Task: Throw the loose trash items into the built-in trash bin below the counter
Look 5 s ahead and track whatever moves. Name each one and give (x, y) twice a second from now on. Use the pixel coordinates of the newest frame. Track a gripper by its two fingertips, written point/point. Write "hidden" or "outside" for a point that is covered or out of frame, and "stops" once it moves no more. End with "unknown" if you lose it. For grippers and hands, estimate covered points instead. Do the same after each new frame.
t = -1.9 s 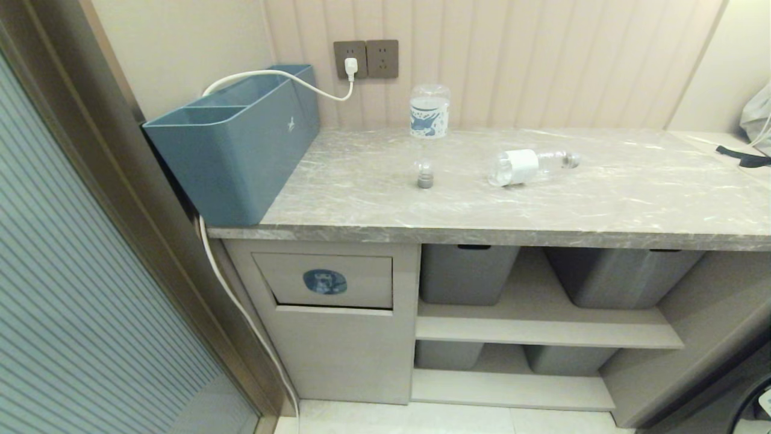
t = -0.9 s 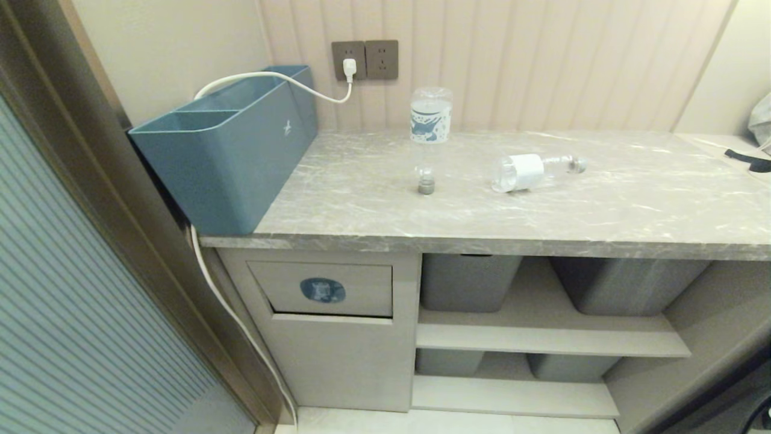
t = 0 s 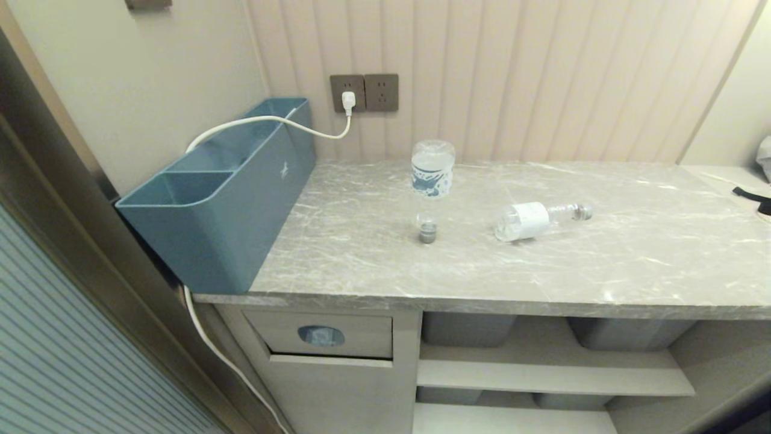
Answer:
clear bottle with blue patterned label: (430, 187) (428, 218) (426, 225) (424, 227) (381, 227) (356, 229) (348, 229) stops
clear bottle with white label: (537, 219) (528, 246) (525, 253) (524, 254) (484, 255) (462, 256) (454, 257) stops
trash bin flap with blue sticker: (320, 335) (325, 350) (326, 354) (323, 356) (290, 356) (270, 356) (264, 356) stops
robot's left gripper: outside outside outside outside outside outside (10, 389)/(14, 391) (205, 306)/(235, 324) (273, 243)/(309, 263) (310, 226)/(347, 247) (319, 216)/(356, 237)

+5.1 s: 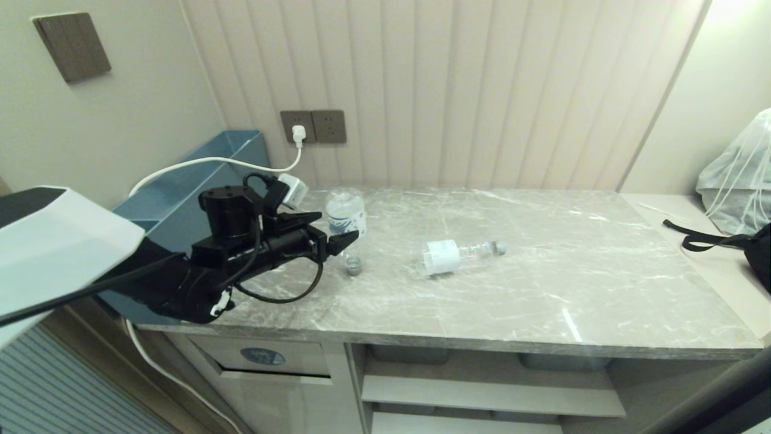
clear bottle with blue patterned label: (348, 229) (348, 229) (348, 228) (340, 224) (291, 221) (209, 266) (160, 329) (154, 387) (175, 395) (193, 377) (205, 348)
clear bottle with white label: (454, 257) (454, 257) (454, 257) (454, 257) (454, 257) (455, 253) (457, 239) (463, 214) (469, 181) (471, 168) (471, 168)
trash bin flap with blue sticker: (264, 356) (264, 356) (264, 356) (264, 356) (264, 356) (262, 354) (258, 346) (248, 330) (237, 310) (233, 303) (233, 302)
robot's left gripper: (321, 213)/(358, 233) (328, 208)/(364, 227) (335, 204)/(369, 221) (343, 204)/(361, 214) (309, 180)/(333, 187) (192, 258)/(207, 230) (133, 337)/(135, 299) (127, 391)/(130, 351) (149, 397)/(154, 359) (158, 383)/(162, 347) (181, 360)/(182, 329)

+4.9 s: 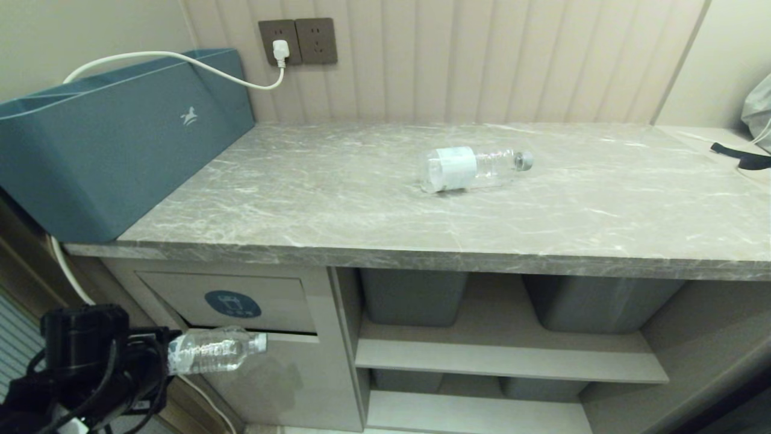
clear bottle with blue patterned label: (202, 352) (222, 325) (237, 313) (241, 309) hidden hidden hidden hidden hidden hidden hidden
clear bottle with white label: (471, 168) (471, 168) (471, 168) (471, 168) (471, 168) (471, 168) (471, 168) (471, 168) (471, 168) (469, 181) (465, 199)
trash bin flap with blue sticker: (233, 303) (236, 295) (238, 288) (239, 282) (237, 285) (235, 299) (233, 302) (233, 303) (233, 303) (237, 310) (243, 321)
robot's left gripper: (175, 364)/(177, 333) (209, 331)/(208, 305) (222, 322)/(221, 294) (226, 323)/(224, 283) (230, 329)/(229, 284) (179, 390)/(180, 328) (117, 356)/(123, 343) (170, 244)/(172, 245) (300, 155)/(302, 156) (361, 147)/(362, 148) (372, 160)/(373, 161)

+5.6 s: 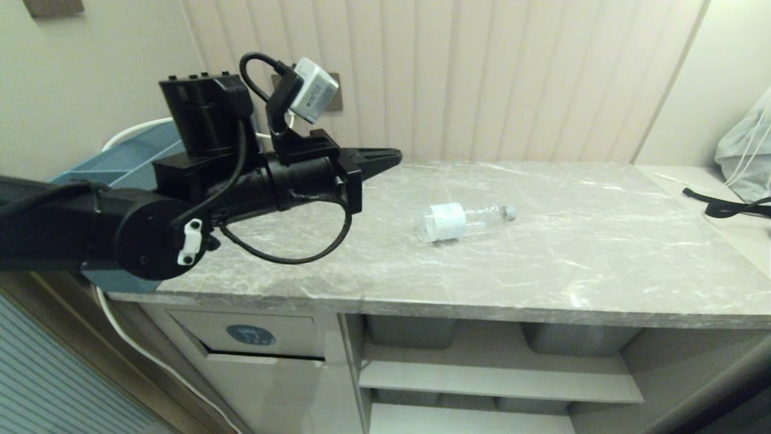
clear bottle with white label: (461, 221) (458, 236) (457, 246) (457, 246) (457, 246) (458, 246) (462, 247) (463, 247) (462, 246) (460, 240) (428, 231)
trash bin flap with blue sticker: (251, 334) (256, 344) (259, 350) stops
robot's left gripper: (399, 153)/(401, 154) (427, 180)/(433, 185) (437, 196)/(459, 219) (431, 219)/(455, 246) (433, 222)/(459, 250) (436, 230)/(461, 261) (435, 237)/(461, 267) (434, 237)/(461, 268) (439, 238)/(465, 269) (443, 239)/(459, 259) (418, 234)/(435, 252)

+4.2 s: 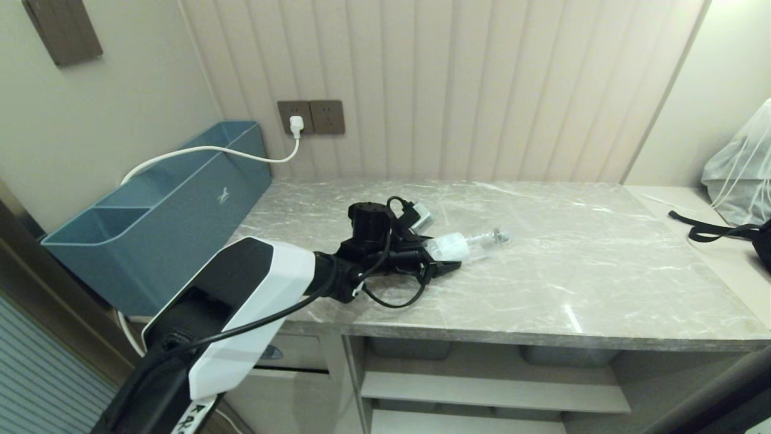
clear bottle with white label: (461, 246) (458, 236) (398, 229) (252, 234) (138, 332) (105, 403) (113, 427) (117, 409) (141, 372) (185, 353) (216, 342)
trash bin flap with blue sticker: (259, 350) (259, 350) (259, 350) (258, 347) (251, 333) (241, 316) (235, 306) stops
robot's left gripper: (443, 240)/(462, 263) (442, 231)/(459, 251) (383, 229)/(402, 247) (238, 232)/(266, 254) (50, 340)/(89, 385) outside outside outside (129, 388)/(140, 342) (179, 364)/(186, 327) (214, 361)/(220, 327)

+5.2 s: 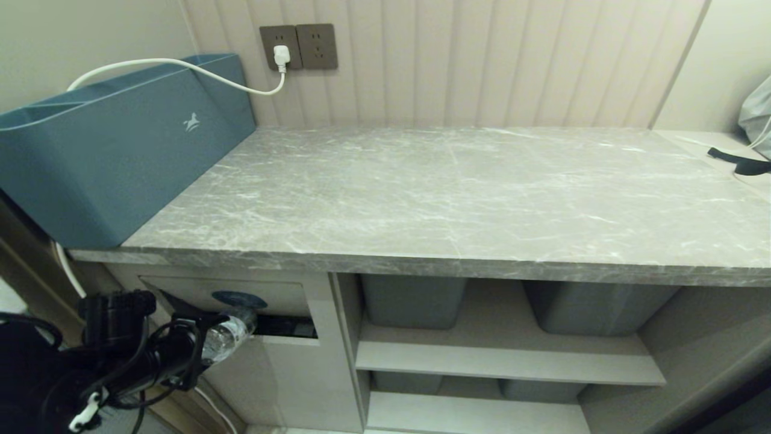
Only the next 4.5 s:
clear bottle with white label: (224, 336) (233, 326) (240, 319) (249, 313) (261, 309) (273, 307) (269, 310) hidden hidden hidden
trash bin flap with blue sticker: (239, 298) (240, 291) (241, 286) (241, 283) (241, 282) (241, 282) (241, 282) (240, 287) (238, 295) (236, 303)
robot's left gripper: (219, 352)/(225, 319) (231, 338)/(236, 308) (239, 334)/(243, 306) (248, 324)/(251, 298) (257, 325)/(261, 290) (258, 322)/(261, 283) (259, 321)/(263, 281) (236, 347)/(240, 306) (174, 343)/(175, 341) (84, 433)/(87, 433)

